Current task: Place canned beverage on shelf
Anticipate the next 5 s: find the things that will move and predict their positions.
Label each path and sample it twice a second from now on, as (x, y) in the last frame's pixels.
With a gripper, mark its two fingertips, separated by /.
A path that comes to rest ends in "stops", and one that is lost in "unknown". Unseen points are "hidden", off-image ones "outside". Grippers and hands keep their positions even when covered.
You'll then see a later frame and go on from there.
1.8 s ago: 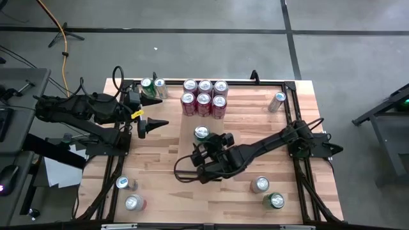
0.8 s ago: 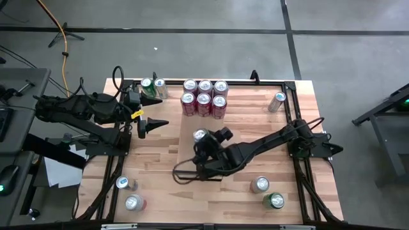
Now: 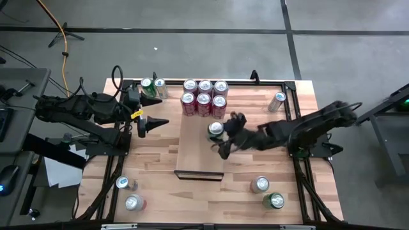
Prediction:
robot's left gripper: (163, 101)/(167, 118) (163, 101)/(167, 116) (163, 101)/(167, 116) (163, 101)/(167, 116) (163, 101)/(167, 117) (163, 101)/(167, 117) (163, 103)/(167, 118) (165, 108)/(168, 124) (170, 109)/(172, 124) (172, 126)/(172, 127) (170, 124)/(170, 124)
robot's right gripper: (211, 136)/(218, 125) (206, 136)/(210, 124) (208, 137)/(212, 124) (207, 137)/(212, 124) (208, 140)/(211, 126) (207, 140)/(211, 124) (222, 135)/(225, 117) (230, 129)/(234, 118) (230, 136)/(232, 127) (235, 141)/(235, 140) (220, 140)/(220, 140)

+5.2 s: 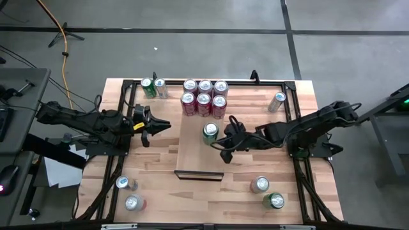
green soda can: (211, 134) (204, 128) (198, 124) (194, 120) (191, 119) (191, 119) (190, 119) (190, 118) stops
robot's left gripper: (170, 124)/(170, 124) (170, 124)/(170, 124) (171, 125)/(171, 125) (170, 125)/(170, 125) (170, 123)/(170, 123) (170, 122)/(170, 122) (170, 122)/(170, 122) (170, 122)/(170, 122) (170, 123)/(170, 123) (168, 118)/(168, 118) (166, 113)/(166, 113)
robot's right gripper: (217, 141)/(217, 141) (212, 133)/(212, 133) (205, 131)/(205, 131) (202, 122)/(202, 122) (199, 122)/(199, 122) (201, 130)/(201, 130) (200, 126)/(200, 126) (197, 124)/(197, 124) (193, 122)/(193, 122) (204, 119)/(204, 119) (242, 108)/(242, 108)

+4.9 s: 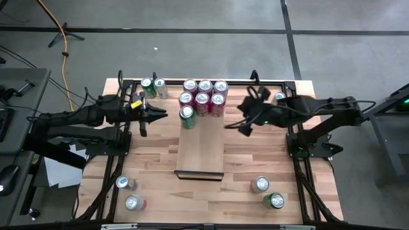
robot's left gripper: (167, 112)/(167, 112) (165, 110)/(165, 110) (167, 108)/(167, 108) (167, 108)/(167, 108) (170, 107)/(170, 111) (169, 99)/(169, 111) (169, 98)/(169, 111) (155, 81)/(166, 84) (138, 77)/(151, 77) (139, 80)/(151, 79) (139, 86)/(151, 87)
robot's right gripper: (237, 107)/(237, 107) (254, 117)/(254, 117) (245, 120)/(245, 120) (234, 115)/(234, 115) (234, 114)/(234, 114) (234, 114)/(234, 114) (234, 114)/(234, 114) (234, 114)/(234, 114) (234, 115)/(234, 115) stops

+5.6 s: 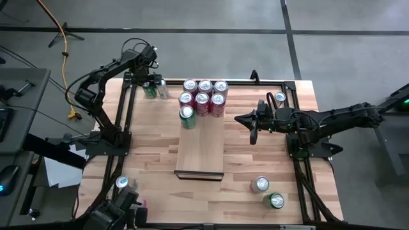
green soda can: (149, 88) (149, 76) (149, 63) (161, 86) (172, 109) (182, 133) (189, 148) stops
robot's left gripper: (142, 86)/(149, 87) (138, 75)/(146, 74) (138, 65)/(145, 65) (145, 82)/(145, 86) (172, 108)/(169, 118) (179, 129)/(176, 140) (189, 140)/(184, 149) (191, 137)/(186, 147) (191, 138)/(185, 149) (191, 135)/(183, 149) (177, 121)/(175, 139)
robot's right gripper: (235, 118)/(235, 118) (235, 119)/(235, 119) (235, 119)/(235, 119) (235, 119)/(235, 119) (235, 119)/(235, 119) (235, 118)/(235, 118) (235, 118)/(235, 118) (235, 119)/(235, 119) (235, 119)/(235, 119) (235, 118)/(235, 118) (231, 115)/(232, 109)

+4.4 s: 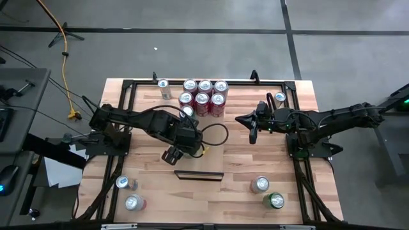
green soda can: (189, 148) (189, 148) (189, 148) (189, 148) (189, 148) (189, 148) (188, 147) (188, 148) (205, 147) (223, 142) (235, 133)
robot's left gripper: (192, 136)/(184, 150) (178, 125)/(174, 142) (163, 101)/(163, 119) (162, 98)/(165, 115) (166, 105)/(169, 122) (166, 101)/(169, 118) (166, 101)/(169, 118) (164, 98)/(169, 115) (169, 95)/(171, 114) (173, 103)/(174, 119) (167, 96)/(169, 111)
robot's right gripper: (235, 118)/(235, 118) (233, 115)/(234, 112) (207, 128)/(208, 112) (196, 150)/(191, 133) (196, 152)/(189, 136) (193, 152)/(187, 136) (191, 152)/(186, 137) (190, 153)/(186, 140) (204, 151)/(200, 138) (223, 149)/(220, 137) (235, 134)/(235, 120)

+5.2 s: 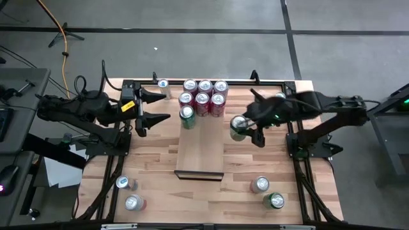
green soda can: (238, 128) (222, 127) (213, 121) stops
robot's right gripper: (238, 131)/(240, 118) (222, 128)/(227, 118) (209, 122)/(218, 113) (207, 124)/(217, 115) (206, 123)/(217, 114) (206, 124)/(217, 114) (205, 124)/(217, 113) (206, 126)/(218, 112) (215, 128)/(223, 110) (214, 131)/(218, 112) (215, 122)/(214, 104)

